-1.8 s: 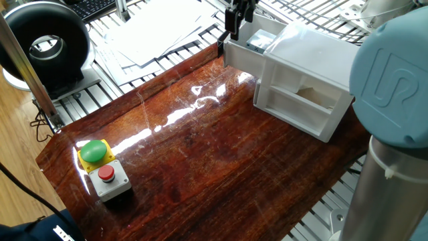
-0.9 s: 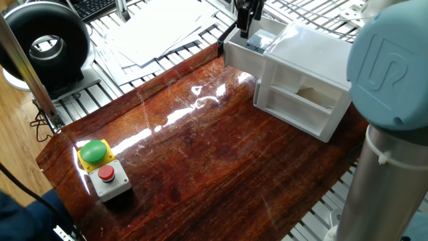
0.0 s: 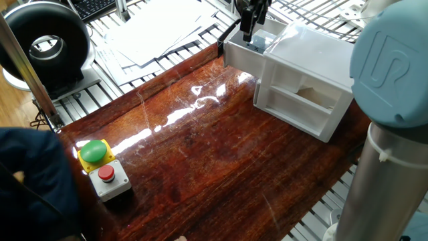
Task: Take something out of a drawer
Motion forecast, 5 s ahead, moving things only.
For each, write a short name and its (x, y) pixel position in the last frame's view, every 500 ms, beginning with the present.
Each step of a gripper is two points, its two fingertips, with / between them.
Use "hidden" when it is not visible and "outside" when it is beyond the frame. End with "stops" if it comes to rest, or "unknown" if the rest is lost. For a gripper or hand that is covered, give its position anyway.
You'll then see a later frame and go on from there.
gray cube-shaped box: (260, 46) (260, 46) (260, 46) (260, 46) (260, 46) (258, 45) (255, 43) (254, 41) (254, 37) (254, 35) (252, 40)
gripper: (245, 39)/(258, 24) (246, 41)/(259, 26) (247, 43)/(258, 28) (248, 43)/(256, 33) (252, 38)/(252, 38) (251, 36)/(251, 36) (251, 32)/(251, 32) (251, 30)/(251, 30) (251, 25)/(251, 24) (251, 19)/(251, 19) (251, 16)/(251, 16)

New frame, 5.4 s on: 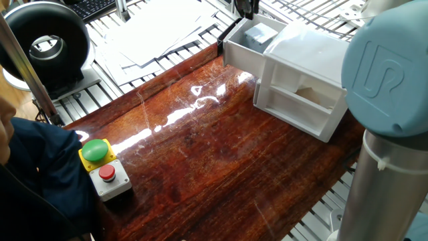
gripper: (251, 15)/(251, 15) (245, 22)/(255, 9) (243, 26)/(254, 13) (245, 31)/(258, 19) (243, 33)/(259, 21) (244, 34)/(262, 21) (244, 34)/(263, 20) (244, 36)/(262, 22) (244, 38)/(260, 25) (252, 34)/(252, 34) (251, 30)/(251, 30)

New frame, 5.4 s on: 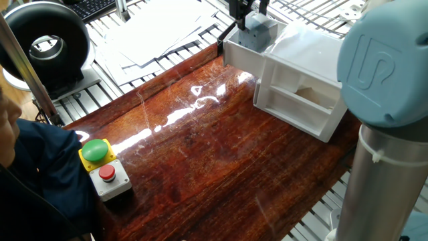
gray cube-shaped box: (257, 32) (245, 32) (229, 31) (204, 48) (187, 68) (187, 78) (188, 88) (192, 93) stops
gripper: (251, 24)/(251, 24) (244, 16)/(244, 16) (223, 19)/(223, 19) (198, 35)/(198, 35) (182, 54)/(182, 54) (179, 68)/(180, 68) (183, 78)/(183, 77) (186, 83)/(187, 83) (181, 87)/(195, 78) (177, 86)/(198, 72) (174, 85)/(195, 71)

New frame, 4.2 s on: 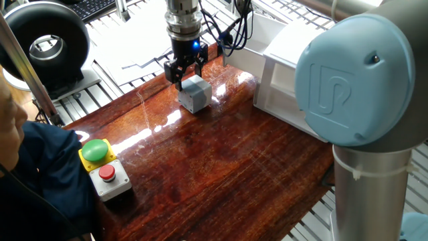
gripper: (180, 87)/(197, 76) (175, 85)/(196, 72) (174, 84)/(195, 70) (174, 79)/(195, 65) (177, 71)/(192, 62) (176, 64)/(177, 63) (180, 53)/(180, 53) (182, 48)/(183, 48) (183, 48)/(183, 48) (182, 46)/(183, 46) (179, 39)/(180, 38)

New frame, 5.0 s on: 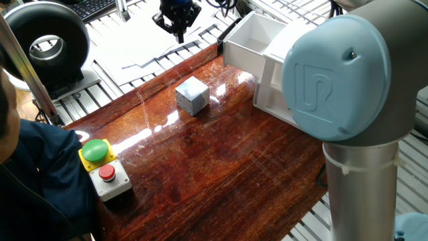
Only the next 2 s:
gripper: (180, 40)/(180, 40) (180, 32)/(181, 32) (178, 31)/(178, 31) stops

